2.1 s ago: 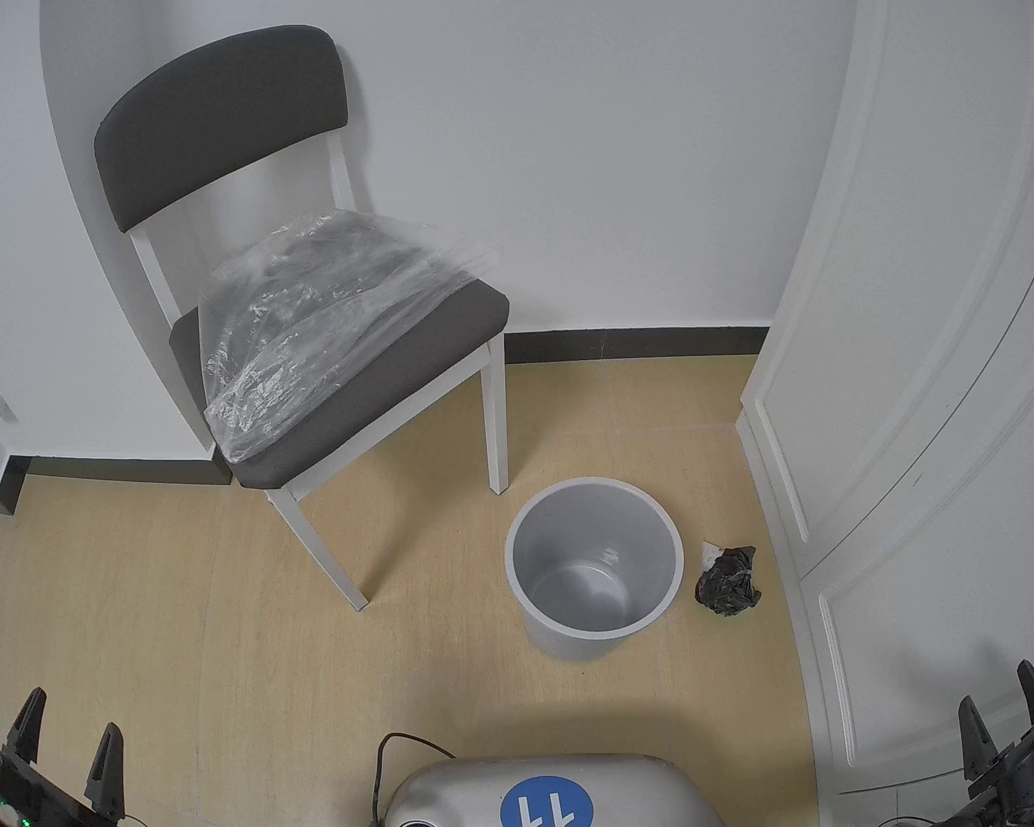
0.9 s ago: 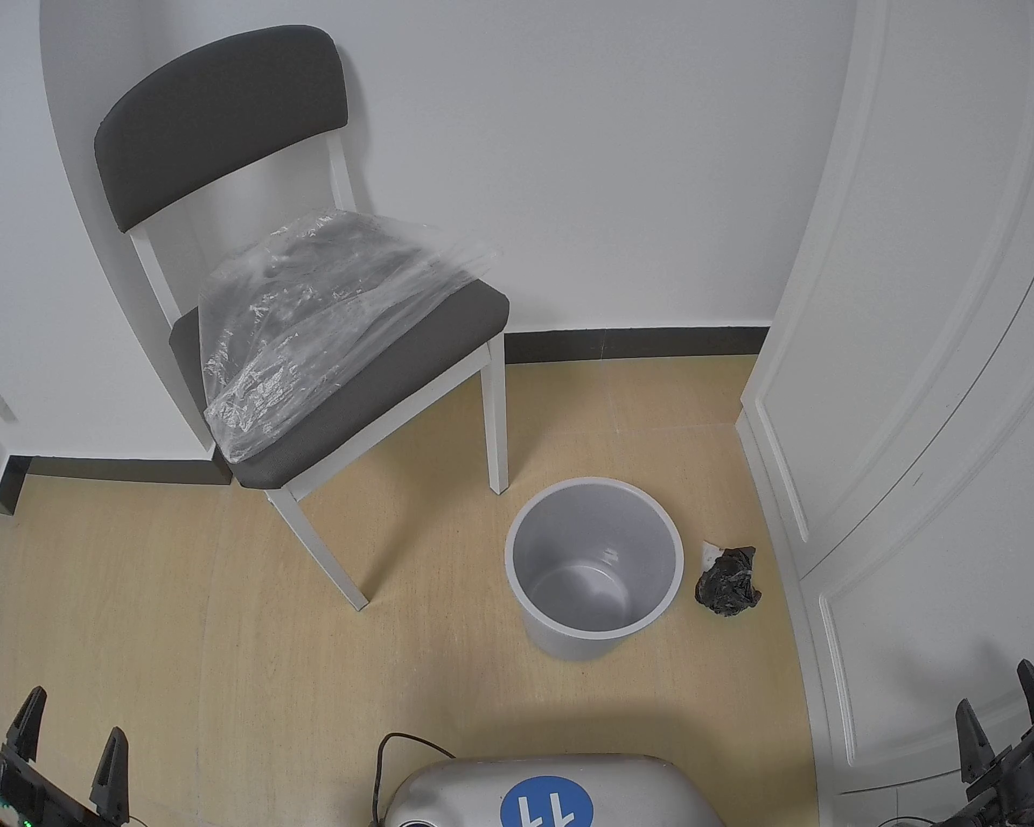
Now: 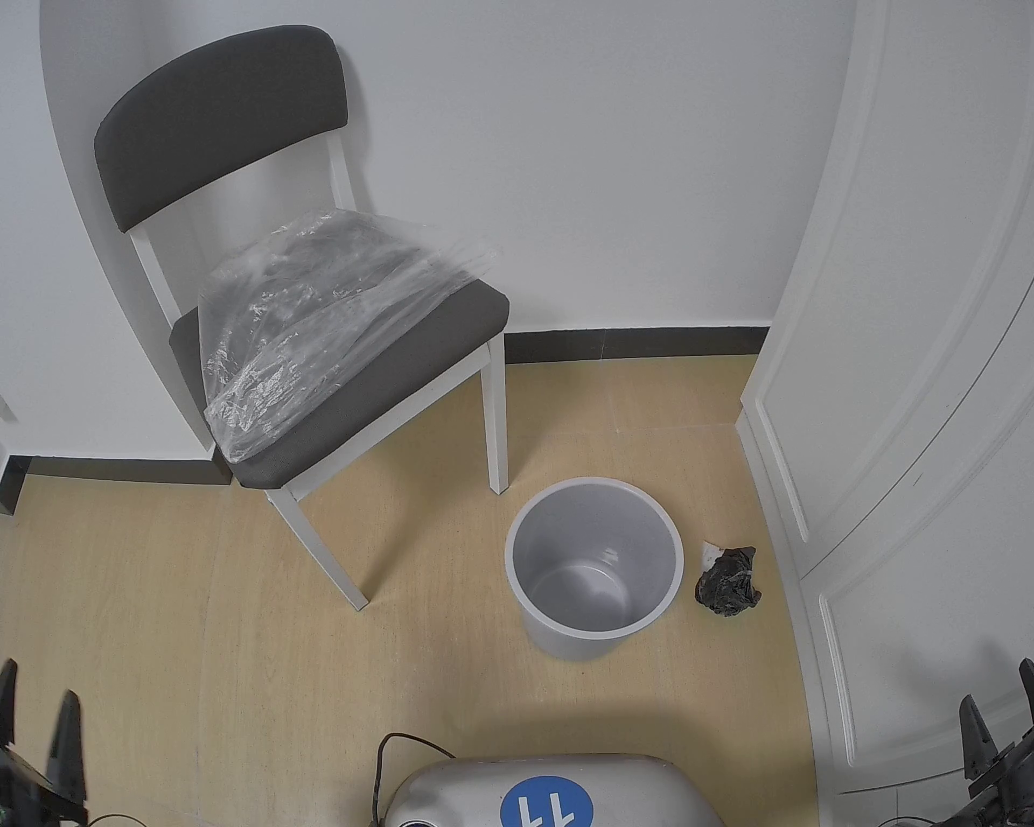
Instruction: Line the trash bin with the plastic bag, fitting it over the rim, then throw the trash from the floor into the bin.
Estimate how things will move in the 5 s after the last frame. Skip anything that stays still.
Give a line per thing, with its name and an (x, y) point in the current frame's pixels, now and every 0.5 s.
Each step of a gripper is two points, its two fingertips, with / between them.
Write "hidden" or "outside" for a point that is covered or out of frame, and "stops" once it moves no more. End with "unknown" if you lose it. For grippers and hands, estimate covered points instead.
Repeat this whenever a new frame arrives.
robot's left gripper: (18, 666)/(76, 696) outside/(62, 694) outside/(74, 664) (42, 429)/(125, 496) (178, 326)/(278, 375) (287, 300)/(373, 350) (298, 313)/(368, 362) (257, 299)/(327, 341) (201, 322)/(273, 362) (160, 319)/(233, 357) (193, 338)/(265, 380)
robot's right gripper: (967, 699)/(1022, 664) (1030, 652)/outside outside (1024, 304)/outside (897, 218)/(956, 282) (851, 210)/(917, 274) (828, 229)/(898, 287) (821, 236)/(892, 292) (826, 238)/(896, 293) (835, 231)/(903, 288) (837, 231)/(905, 287)

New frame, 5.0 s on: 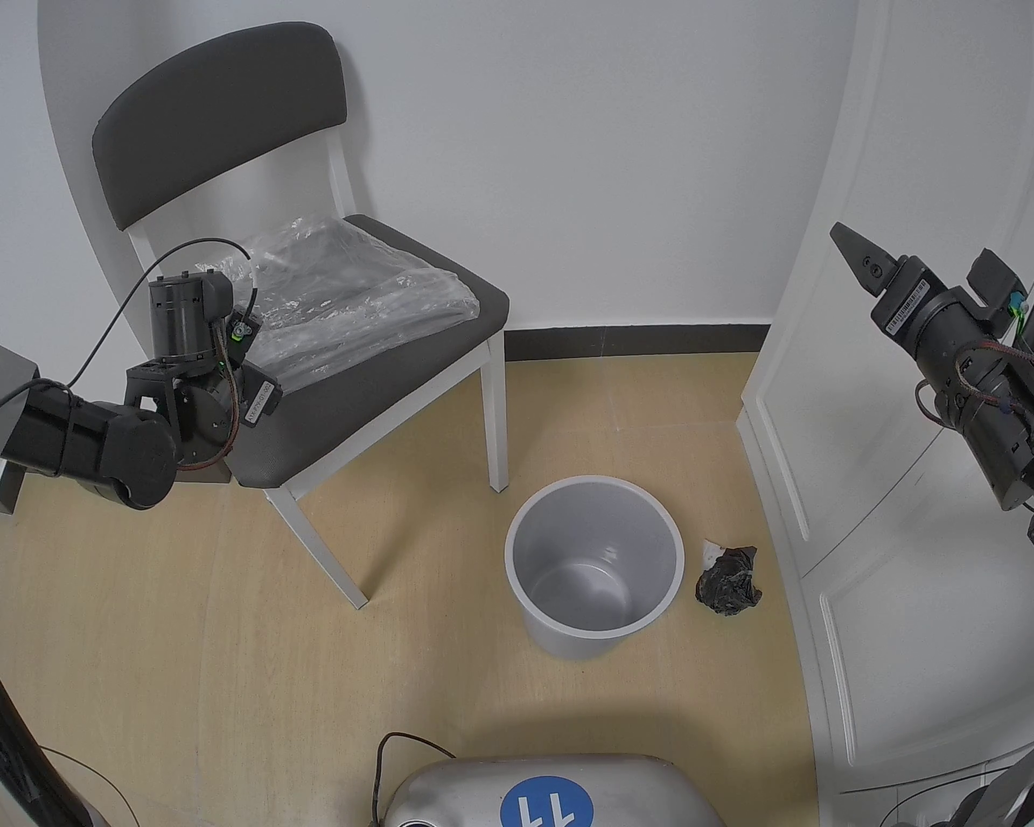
clear plastic bag: (320, 305) (317, 305) (319, 306) (338, 310) (361, 319) (397, 347) (433, 375) (461, 395) (453, 385) (446, 375) (460, 357)
robot's left gripper: (193, 338)/(265, 380) (189, 337)/(257, 375) (198, 335)/(265, 373) (237, 354)/(241, 356) (284, 313)/(289, 314) (359, 298)/(366, 297) (378, 216)/(385, 213) (378, 190)/(384, 186) (393, 169)/(399, 165) (401, 151)/(408, 147) (402, 157)/(410, 153)
robot's right gripper: (837, 231)/(905, 287) (840, 232)/(907, 288) (838, 234)/(905, 289) (838, 247)/(906, 299) (796, 300)/(873, 330) (747, 338)/(829, 356) (668, 365)/(752, 387) (605, 537)/(693, 522) (500, 655)/(586, 629) (407, 610)/(497, 602) (441, 517)/(530, 526)

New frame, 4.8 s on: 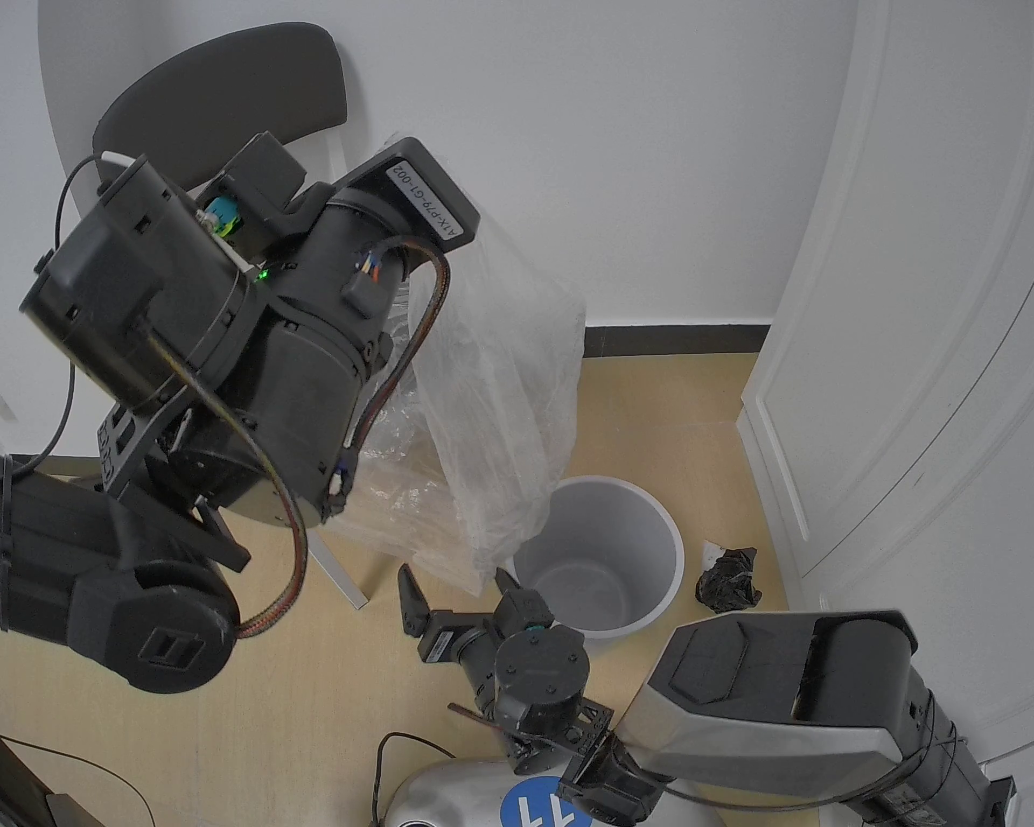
clear plastic bag: (449, 375) (474, 331) (480, 294) (467, 273) (423, 300) (408, 329) (399, 342) (401, 341) (399, 333) (396, 329) (391, 329)
robot's left gripper: (402, 156)/(409, 152) (376, 139)/(383, 135) (325, 115)/(332, 110) (288, 103)/(294, 98) (283, 99)/(289, 94) (298, 101)/(304, 96) (302, 96)/(308, 91) (305, 100)/(311, 95) (302, 96)/(308, 91) (311, 97)/(318, 91) (326, 98)/(333, 93)
robot's right gripper: (408, 568)/(497, 572) (506, 440)/(591, 458) (559, 387)/(640, 411) (594, 346)/(672, 376) (593, 354)/(671, 381) (520, 423)/(600, 444) (483, 493)/(564, 504) (485, 477)/(568, 490) (525, 481)/(530, 482) (493, 475)/(561, 483) (480, 473)/(564, 484)

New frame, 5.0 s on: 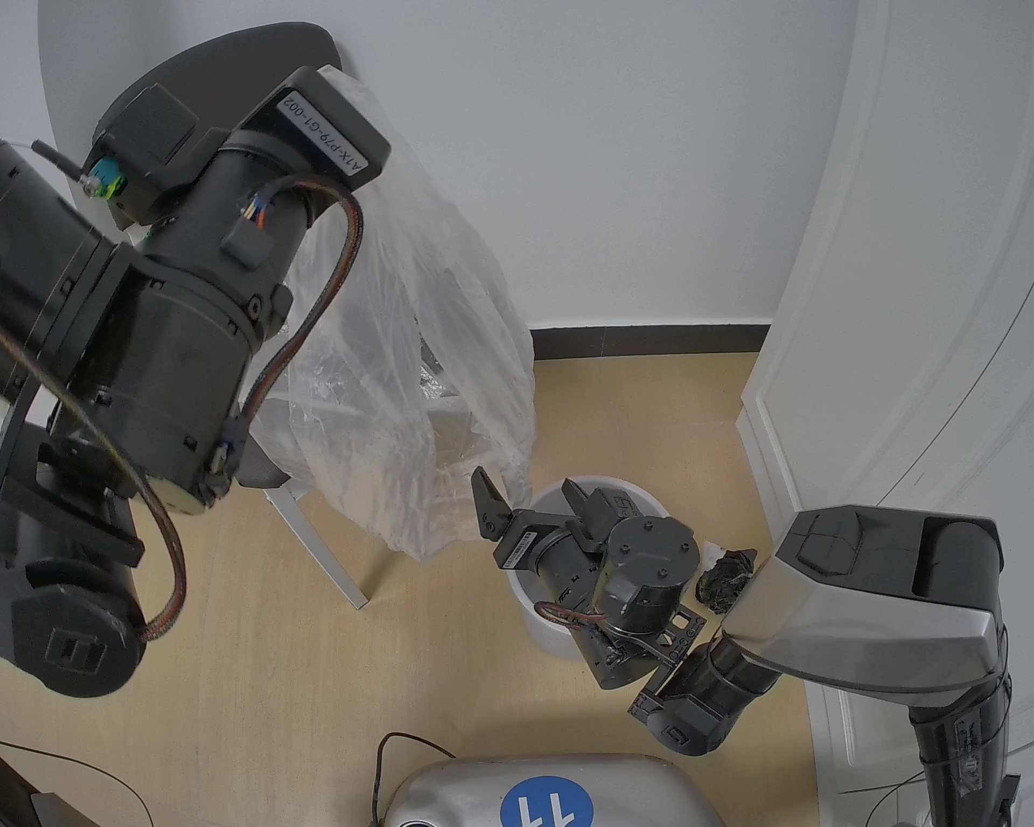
clear plastic bag: (391, 329) (393, 328) (387, 330) (392, 327) (385, 330) (388, 336) (423, 371) (493, 417) (583, 417) (622, 407) (626, 423)
robot's left gripper: (326, 98)/(333, 93) (326, 99)/(333, 93) (324, 97)/(331, 92) (323, 94)/(329, 89) (316, 93)/(323, 88) (316, 94)/(323, 89) (350, 138)/(357, 133) (426, 229)/(433, 226) (449, 273)/(457, 271) (442, 299)/(448, 298) (391, 351)/(397, 350)
robot's right gripper: (480, 473)/(564, 484) (470, 473)/(556, 485) (464, 478)/(550, 490) (501, 428)/(583, 449) (480, 457)/(563, 474) (494, 467)/(549, 477) (538, 504)/(542, 504) (604, 431)/(609, 430) (721, 386)/(725, 385) (783, 371)/(787, 371) (823, 385)/(827, 384)

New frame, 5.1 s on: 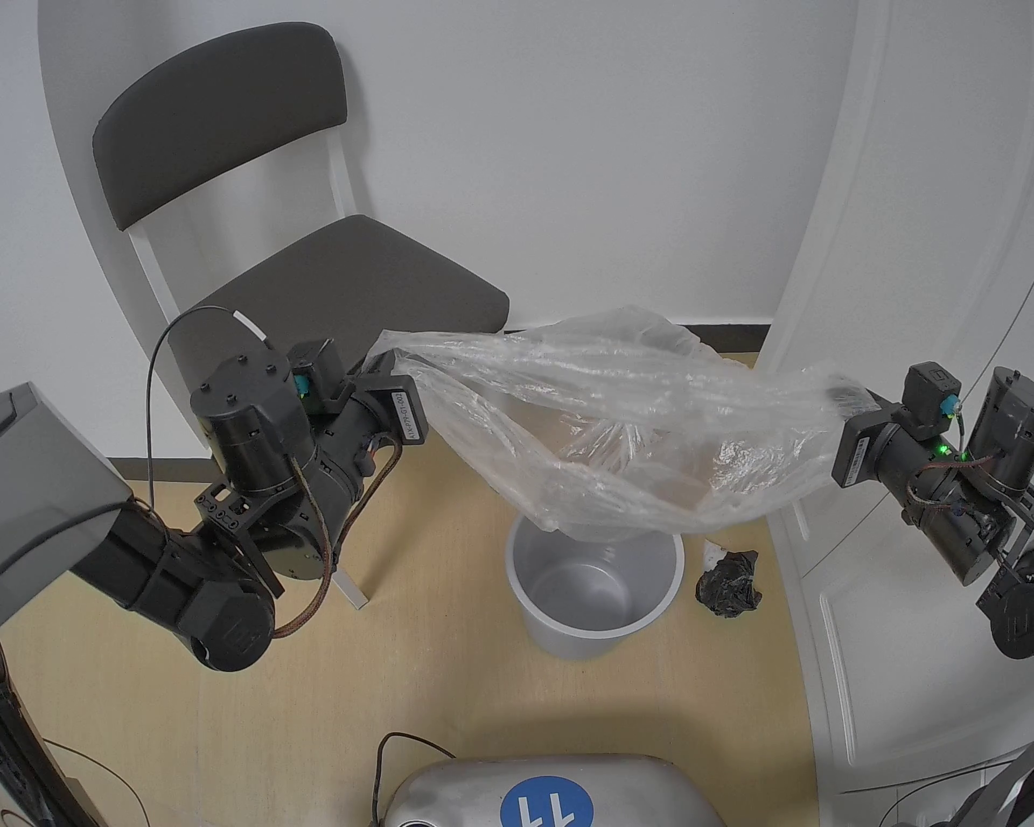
clear plastic bag: (627, 426) (627, 426) (620, 417) (627, 488) (623, 548) (622, 558) (620, 569) (633, 570) (617, 573) (610, 577) (618, 557)
crumpled black and white trash: (727, 580) (727, 580) (727, 580) (727, 580) (727, 581) (730, 589) (732, 596) (742, 620) stops
robot's left gripper: (383, 356)/(388, 355) (366, 355)/(371, 354) (388, 321)/(394, 320) (484, 361)/(491, 361) (551, 427)/(557, 428) (561, 463)/(567, 463) (559, 465)/(564, 464) (545, 468)/(550, 468) (514, 466)/(519, 464) (502, 476)/(507, 475) (498, 453)/(502, 450)
robot's right gripper: (831, 383)/(835, 382) (849, 428)/(853, 426) (834, 398)/(838, 396) (759, 452)/(763, 449) (703, 481)/(707, 478) (668, 527)/(671, 525) (700, 520)/(704, 519) (717, 497)/(721, 497) (690, 507)/(693, 507) (673, 511)/(676, 512) (689, 471)/(692, 472)

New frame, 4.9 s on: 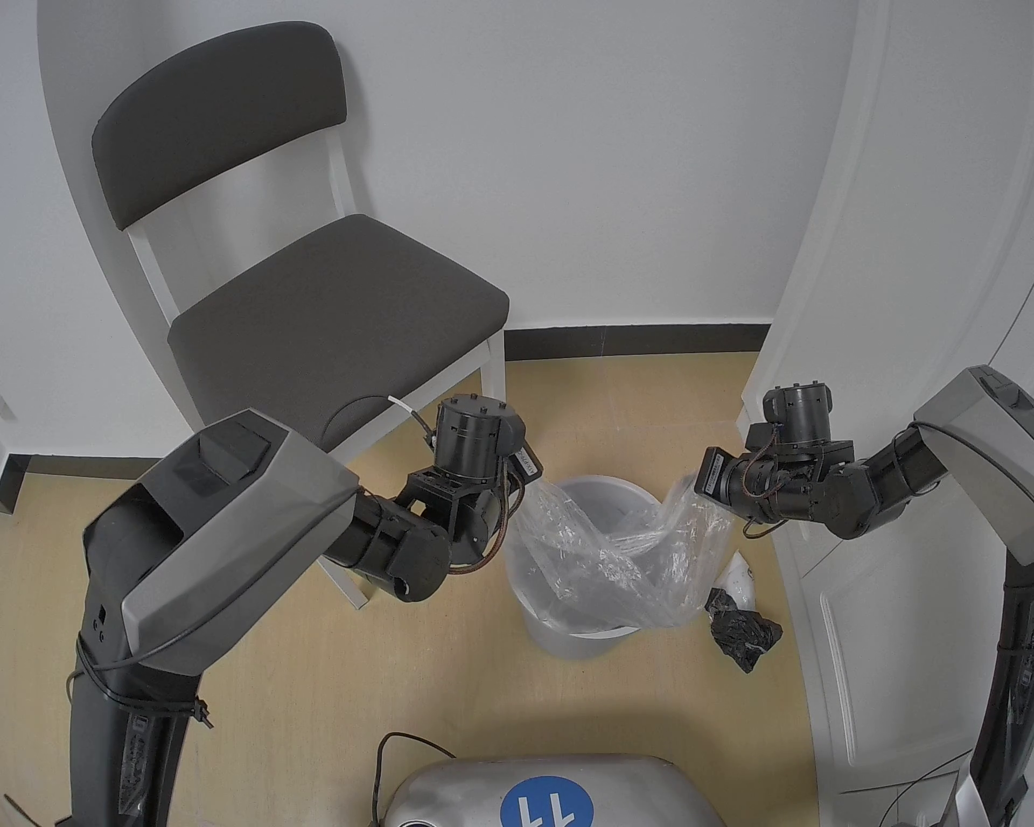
clear plastic bag: (616, 557) (626, 554) (626, 554) (623, 553) (622, 548) (624, 543) (623, 537) (618, 535) (613, 541) (609, 541) (614, 509)
robot's left gripper: (497, 456)/(501, 453) (512, 458)/(515, 456) (529, 471)/(533, 469) (540, 470)/(544, 469) (548, 468)/(553, 467) (544, 485)/(548, 485) (539, 497)/(543, 497) (536, 488)/(540, 488) (527, 499)/(531, 499) (530, 481)/(534, 481) (506, 423)/(510, 422)
robot's right gripper: (685, 485)/(688, 487) (693, 450)/(695, 451) (684, 457)/(687, 457) (667, 503)/(670, 502) (663, 462)/(667, 462) (669, 442)/(672, 442) (664, 449)/(667, 448) (680, 409)/(683, 409) (663, 448)/(667, 448) (661, 467)/(664, 466) (694, 409)/(698, 409)

